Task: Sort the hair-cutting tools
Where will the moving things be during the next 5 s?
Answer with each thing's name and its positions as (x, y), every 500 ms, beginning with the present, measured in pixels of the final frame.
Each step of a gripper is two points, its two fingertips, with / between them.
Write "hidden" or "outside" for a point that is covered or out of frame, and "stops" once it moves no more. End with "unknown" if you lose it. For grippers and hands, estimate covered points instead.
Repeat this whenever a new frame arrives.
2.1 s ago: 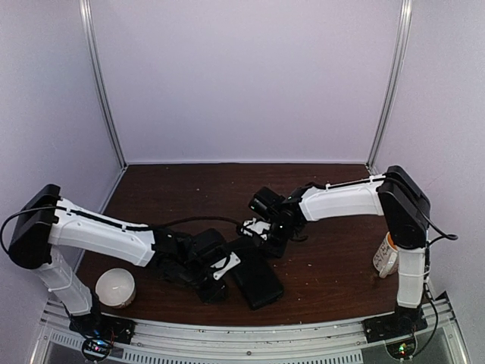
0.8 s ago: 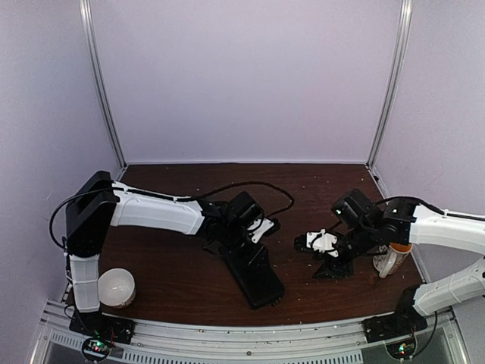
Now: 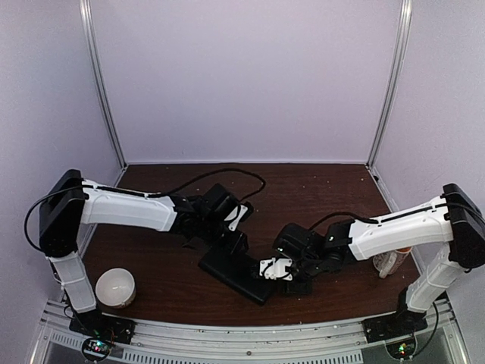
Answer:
black zippered case: (239, 274) (236, 272) (236, 271) (236, 271) (236, 271) (235, 271) (232, 272) (229, 276) (218, 272) (214, 270) (214, 270)
left gripper: (246, 249)/(231, 256) (234, 253)/(221, 261) (235, 253)/(221, 260) (236, 253)/(221, 260) (236, 252)/(222, 260) (237, 252)/(223, 259) (234, 253)/(220, 260) (214, 286)/(199, 297) (207, 293)/(190, 299) (221, 293)/(201, 294) (216, 292)/(196, 294)
right gripper: (282, 294)/(277, 290) (280, 286)/(276, 283) (277, 289)/(273, 286) (282, 282)/(277, 279) (281, 283)/(277, 280) (279, 285)/(274, 282) (276, 290)/(272, 286) (271, 300)/(267, 296) (250, 300)/(245, 295) (242, 299)/(238, 294) (242, 300)/(238, 295)

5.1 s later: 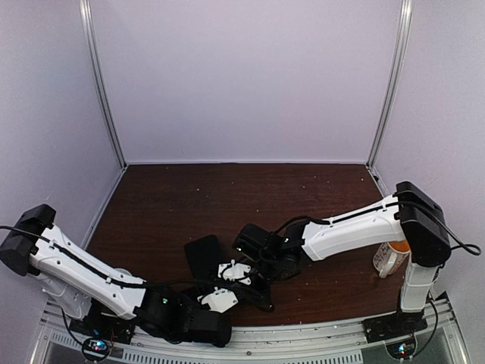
black zippered case: (214, 270) (214, 270) (215, 269) (215, 269) (216, 270) (217, 269) (219, 271) (226, 276) (234, 278) (238, 275) (243, 281)
left gripper: (212, 291)/(192, 293) (208, 292)/(189, 294) (214, 292)/(194, 294) (218, 293)/(199, 294) (221, 296)/(201, 296) (232, 294)/(211, 295) (225, 295)/(204, 296) (222, 301)/(198, 299) (220, 303)/(193, 302) (218, 303)/(190, 303) (220, 297)/(196, 300)
right gripper: (242, 300)/(238, 296) (243, 300)/(238, 295) (243, 299)/(239, 294) (244, 298)/(239, 294) (243, 299)/(238, 294) (246, 297)/(242, 292) (249, 288)/(245, 284) (253, 273)/(249, 270) (262, 257)/(258, 253) (271, 253)/(267, 250) (287, 287)/(283, 283)

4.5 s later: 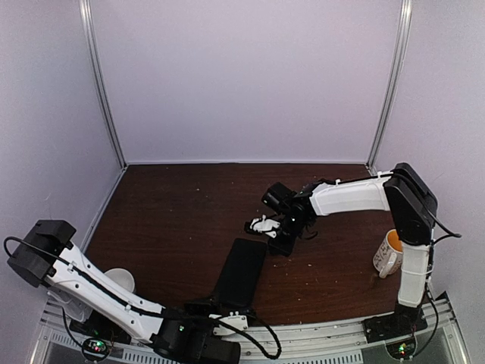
black zippered case: (238, 275) (244, 282) (243, 281) (242, 281) (241, 279) (240, 280) (238, 281) (240, 281) (245, 268) (257, 252) (261, 247)
left gripper: (218, 303)/(189, 303) (220, 297)/(197, 300) (236, 295)/(215, 295) (242, 291)/(220, 290) (242, 289)/(219, 288) (240, 289)/(217, 288) (240, 290)/(214, 288) (241, 290)/(214, 289) (245, 275)/(220, 272) (260, 258)/(236, 254) (251, 241)/(231, 244)
right gripper: (271, 253)/(268, 249) (289, 289)/(285, 286) (289, 288)/(285, 284) (288, 289)/(285, 285) (289, 287)/(285, 284) (286, 279)/(282, 275) (282, 265)/(278, 261) (300, 251)/(295, 249) (329, 215)/(322, 211) (334, 206)/(328, 201) (359, 189)/(346, 170)

